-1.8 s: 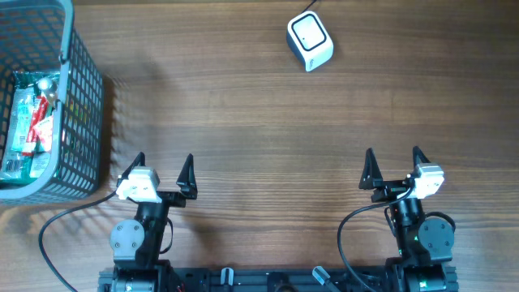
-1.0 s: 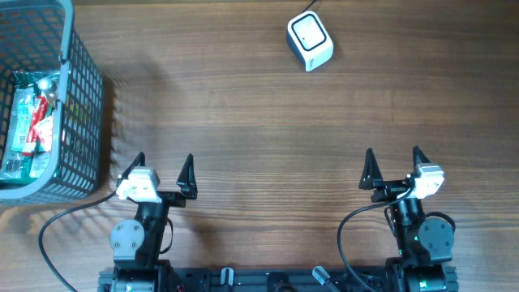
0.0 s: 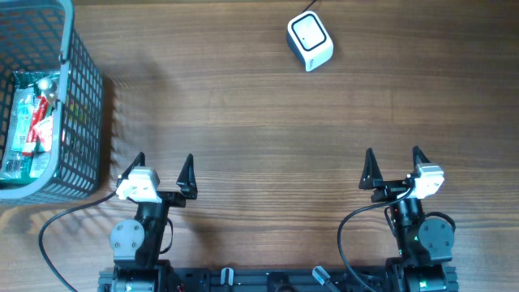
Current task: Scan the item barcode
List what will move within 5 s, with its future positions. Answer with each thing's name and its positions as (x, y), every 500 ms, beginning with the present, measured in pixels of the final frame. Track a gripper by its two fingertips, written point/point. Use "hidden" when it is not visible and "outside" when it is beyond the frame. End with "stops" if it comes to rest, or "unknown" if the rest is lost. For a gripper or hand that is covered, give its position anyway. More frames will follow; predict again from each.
robot's left gripper: (148, 154)/(188, 156) (148, 154)/(188, 156) (148, 154)/(188, 156) (148, 154)/(188, 156) (148, 154)/(188, 156) (144, 154)/(185, 155) (143, 155)/(184, 155) (155, 155)/(196, 161) (103, 82)/(158, 78) (48, 27)/(105, 11) outside/(12, 47)

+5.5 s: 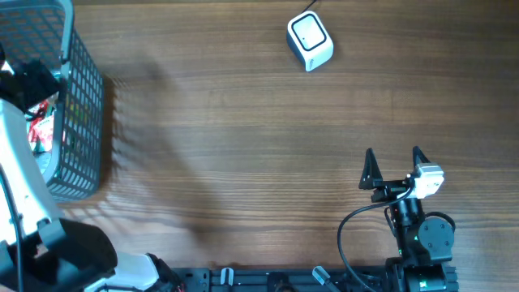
small cup with pink top: (45, 135) (49, 135) hidden hidden hidden hidden hidden (240, 96) (290, 138) hidden hidden
robot's left gripper: (3, 108)/(46, 82) (18, 127)/(58, 102) (48, 152)/(77, 129) (53, 150)/(78, 130) (61, 148)/(77, 135) outside (90, 54)/(117, 48) (236, 101)/(258, 104) (283, 131)/(303, 134) (296, 145)/(315, 147) (315, 148)/(334, 151)

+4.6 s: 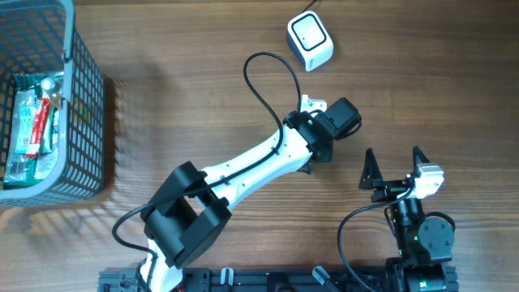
robot's left gripper: (298, 145)/(317, 147) (317, 149)/(336, 152) (317, 153)/(339, 157) (310, 144)/(350, 152) (187, 68)/(194, 66) (97, 119)/(99, 118) (76, 139)/(78, 137) (89, 111)/(107, 99) outside (23, 97)/(52, 77) (37, 90)/(63, 75)

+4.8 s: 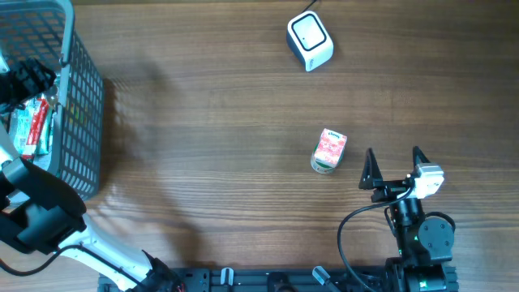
yellow bottle with silver cap: (62, 101) (62, 101) (51, 92) (23, 68) (89, 68) (194, 88) (278, 112) (293, 114) (300, 115) stops
robot's left gripper: (27, 92)/(54, 75) (41, 89)/(68, 76) (54, 93)/(65, 88) (24, 71)/(34, 66) outside/(6, 21) (201, 76)/(211, 75) (285, 99)/(294, 100) (290, 101)/(299, 102) (304, 99)/(312, 101) (296, 104)/(319, 108) (284, 78)/(328, 86)

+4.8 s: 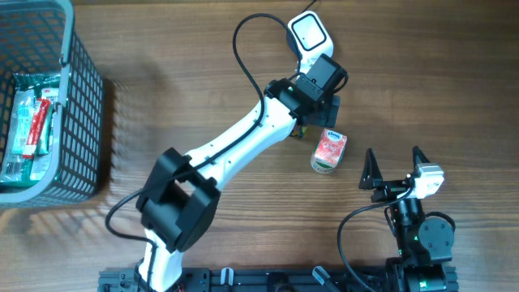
green packet with red strip: (32, 130) (32, 130) (32, 130) (32, 130) (32, 130) (32, 130) (32, 130) (32, 129) (28, 124) (9, 86) (124, 73)
robot's left gripper: (290, 101)/(328, 110) (218, 39)/(268, 38) (67, 17)/(123, 4) outside outside/(14, 83) (7, 122)/(51, 113) (24, 132)/(64, 125) (29, 133)/(62, 128) (37, 127)/(40, 127) outside (142, 72)/(145, 72)

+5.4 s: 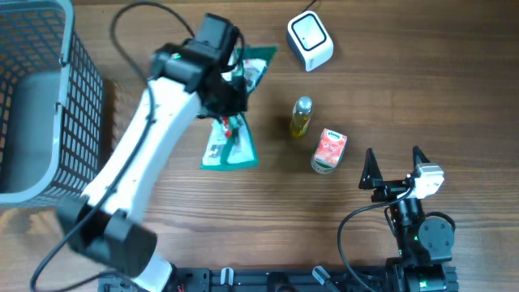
green packet with red strip: (237, 109) (255, 128) (253, 133) (252, 138) (247, 140) stops
robot's left gripper: (231, 106)/(233, 105) (252, 128)/(253, 128) (251, 138)/(253, 137) (245, 140)/(260, 137) (227, 135)/(264, 131) (185, 133)/(220, 123) (201, 131)/(201, 131) (208, 131)/(211, 130) (193, 129)/(230, 126) stops

